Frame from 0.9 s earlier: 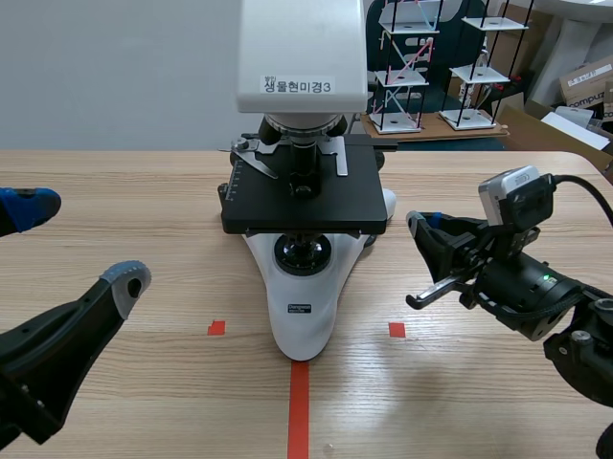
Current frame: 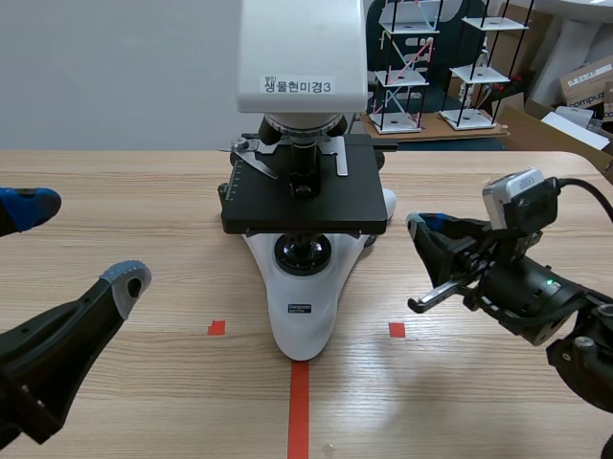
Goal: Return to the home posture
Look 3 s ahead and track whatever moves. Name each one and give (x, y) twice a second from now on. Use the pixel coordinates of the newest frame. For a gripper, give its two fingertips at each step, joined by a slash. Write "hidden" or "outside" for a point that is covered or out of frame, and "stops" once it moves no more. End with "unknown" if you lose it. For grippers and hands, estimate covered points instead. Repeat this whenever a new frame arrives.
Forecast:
robot's right gripper: (421, 225)/(429, 222) (443, 286)/(514, 244) (502, 289)/(589, 230) stops

